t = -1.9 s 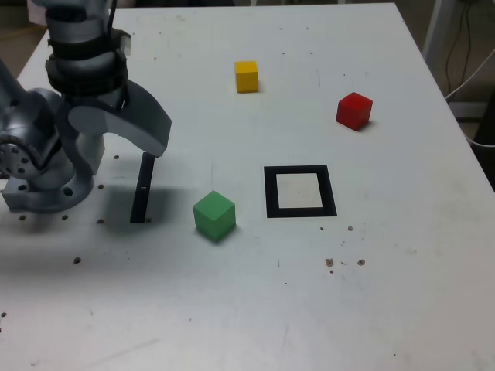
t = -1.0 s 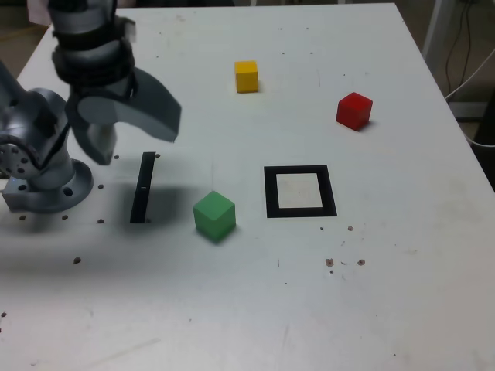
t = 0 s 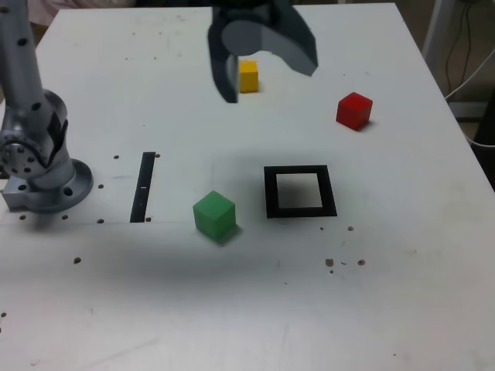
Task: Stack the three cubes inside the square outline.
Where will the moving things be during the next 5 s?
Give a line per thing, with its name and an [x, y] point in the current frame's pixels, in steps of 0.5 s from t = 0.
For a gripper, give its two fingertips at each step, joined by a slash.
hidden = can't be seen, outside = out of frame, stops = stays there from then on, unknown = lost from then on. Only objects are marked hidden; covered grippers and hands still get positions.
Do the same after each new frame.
red cube: [354, 111] [354, 111] [354, 111] [354, 111] [354, 111] [354, 111] [351, 111] [353, 94] [347, 86] [309, 112] [296, 141]
gripper: [312, 93]/[238, 93] [348, 82]/[280, 75] [370, 86]/[309, 80] [379, 110]/[323, 102] [379, 118]/[327, 110] [375, 126]/[329, 119] [365, 124]/[334, 120] [361, 118]/[333, 113] [363, 94]/[330, 90] [323, 118]/[289, 114] [308, 154]/[273, 151]

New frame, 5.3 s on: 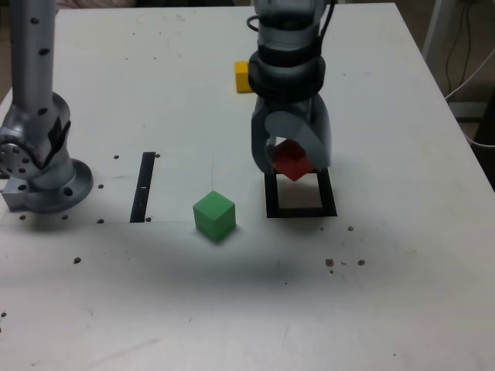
red cube: [293, 159] [296, 168] [296, 179] [294, 182] stops
gripper: [315, 169]/[280, 165] [318, 181]/[283, 177] [327, 190]/[279, 183] [329, 198]/[276, 190] [336, 171]/[268, 162] [329, 152]/[259, 143] [317, 73]/[254, 70] [273, 59]/[219, 54] [265, 88]/[222, 82] [257, 89]/[230, 85] [256, 91]/[239, 90]

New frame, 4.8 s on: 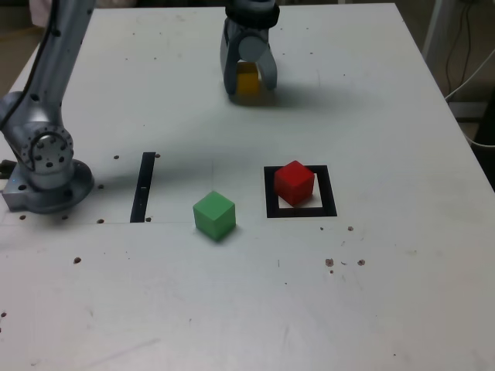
yellow cube: [247, 78] [264, 84] [283, 91] [299, 100] [290, 127] [294, 155] [295, 157] [296, 159] [297, 161] stops
gripper: [255, 93]/[237, 91] [253, 89]/[238, 88] [291, 78]/[276, 77] [304, 117]/[286, 116] [293, 143]/[275, 144] [296, 171]/[279, 173] [294, 166]/[277, 168] [299, 171]/[282, 173] [303, 177]/[279, 179] [336, 172]/[278, 178] [337, 169]/[274, 174]

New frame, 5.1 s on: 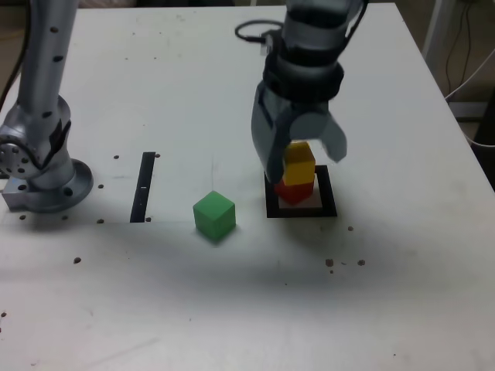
green cube: [214, 216] [214, 216] [214, 216] hidden hidden hidden hidden [208, 203] [206, 153] [256, 123] [291, 123]
gripper: [338, 165]/[273, 171] [306, 134]/[229, 132] [232, 166]/[158, 149] [234, 206]/[170, 176] [233, 245]/[180, 213] [229, 258]/[194, 237] [219, 238]/[199, 226] [217, 229]/[200, 220] [210, 170]/[190, 164] [273, 151]/[251, 148] [297, 138]/[275, 137]

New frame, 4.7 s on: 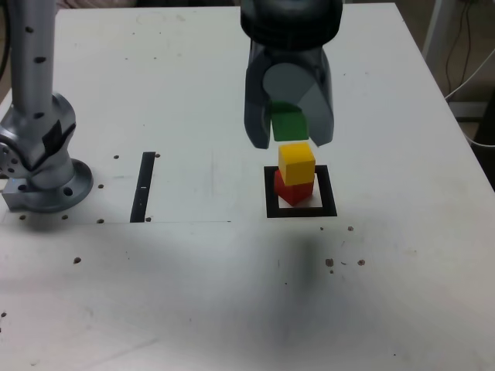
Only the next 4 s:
green cube: [289, 120] [293, 125] [296, 134] [295, 142] [301, 141] stops
gripper: [298, 141]/[275, 140] [300, 140]/[279, 139] [302, 153]/[281, 151] [328, 167]/[278, 161] [343, 161]/[271, 152] [338, 157]/[265, 148] [328, 149]/[253, 141] [236, 123]/[161, 113] [181, 148]/[109, 134]

